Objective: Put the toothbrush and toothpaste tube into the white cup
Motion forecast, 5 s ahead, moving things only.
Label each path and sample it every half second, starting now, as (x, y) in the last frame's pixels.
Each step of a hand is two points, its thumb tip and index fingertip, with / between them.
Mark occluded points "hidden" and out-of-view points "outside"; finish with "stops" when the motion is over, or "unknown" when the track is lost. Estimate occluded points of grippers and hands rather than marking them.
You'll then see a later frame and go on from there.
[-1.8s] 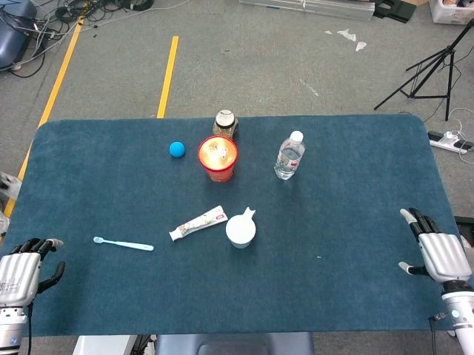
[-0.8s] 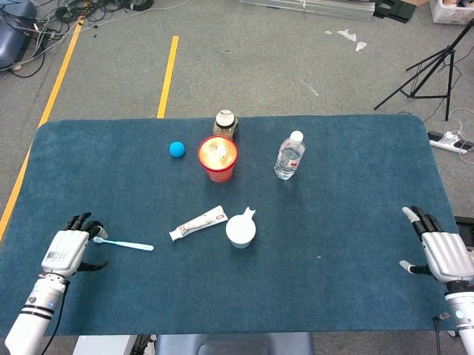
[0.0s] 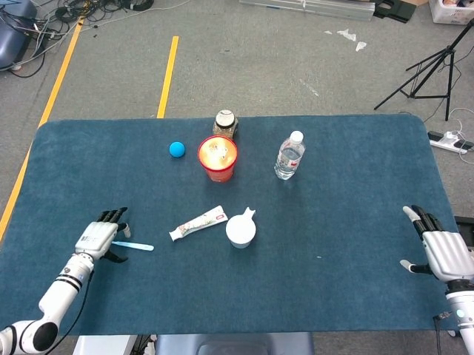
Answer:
light blue toothbrush: (124, 244) (124, 244) (124, 244) (123, 245) (124, 246) (124, 246) (123, 246) (122, 242) (141, 231) (181, 215) (219, 203)
left robot hand: (127, 258)/(128, 236) (129, 256)/(130, 238) (132, 254)/(132, 240) (134, 252)/(133, 242) (134, 249)/(132, 242) (134, 248)/(132, 242) (133, 247)/(130, 241) (129, 243)/(127, 237) (147, 232)/(146, 224) (184, 216)/(184, 208) (221, 203)/(221, 196)
right robot hand: (401, 262)/(404, 208) (401, 262)/(404, 208) (401, 262)/(404, 208) (402, 261)/(405, 207) (402, 261)/(406, 207) (402, 261)/(406, 207) (403, 261)/(406, 207) (402, 262)/(405, 208) (403, 261)/(407, 207) (407, 260)/(413, 205) (413, 259)/(421, 203)

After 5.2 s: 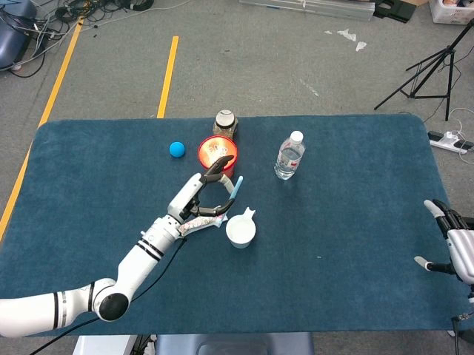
light blue toothbrush: (230, 201) (240, 201) (246, 205) (250, 208) (251, 217) (250, 226) stops
left robot hand: (233, 200)/(233, 193) (242, 200)/(242, 194) (248, 203)/(248, 198) (253, 207)/(252, 201) (254, 211)/(255, 203) (246, 217)/(251, 202) (219, 229)/(224, 204) (182, 247)/(181, 213) (190, 243)/(187, 212) (192, 239)/(189, 213) (189, 239)/(185, 218)
right robot hand: (416, 258)/(425, 201) (424, 256)/(436, 199) (427, 256)/(441, 199) (428, 255)/(443, 198) (429, 255)/(444, 198) (428, 255)/(443, 198) (425, 256)/(438, 199) (422, 256)/(434, 200) stops

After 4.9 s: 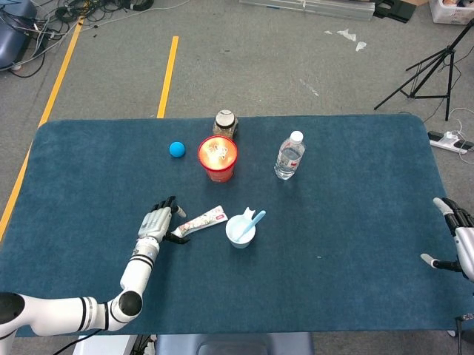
white toothpaste tube: (199, 223) (199, 223) (197, 223) (196, 224) (193, 224) (188, 224) (176, 226) (167, 226) (169, 217) (190, 217) (218, 218)
left robot hand: (189, 239)/(185, 217) (190, 239)/(186, 221) (188, 238)/(182, 225) (186, 239)/(179, 228) (183, 237)/(177, 225) (180, 234)/(173, 222) (177, 231)/(170, 220) (173, 229)/(164, 218) (176, 220)/(166, 209) (197, 220)/(187, 206) (225, 220)/(216, 206)

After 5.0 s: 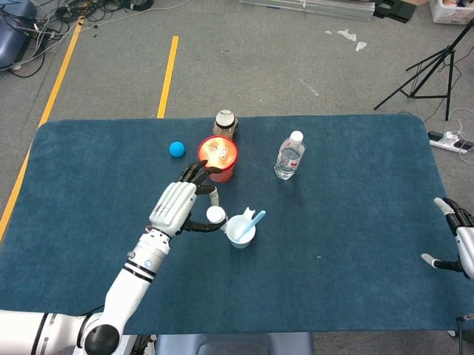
white toothpaste tube: (218, 218) (228, 221) (236, 224) (236, 225) (238, 228) (239, 230) (240, 234) (240, 236) (239, 232) (237, 231) (234, 232)
left robot hand: (225, 220)/(216, 206) (236, 222)/(227, 208) (244, 225)/(236, 210) (243, 227)/(236, 212) (245, 229)/(237, 215) (245, 233)/(237, 219) (246, 238)/(239, 223) (244, 241)/(240, 225) (239, 234)/(241, 217) (233, 231)/(241, 216) (227, 239)/(235, 212)

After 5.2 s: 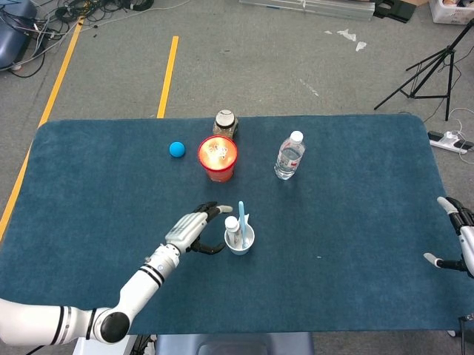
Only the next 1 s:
left robot hand: (224, 243)/(231, 209) (183, 248)/(190, 215) (125, 262)/(130, 232)
right robot hand: (424, 255)/(438, 198) (421, 256)/(433, 200) (416, 257)/(425, 202)

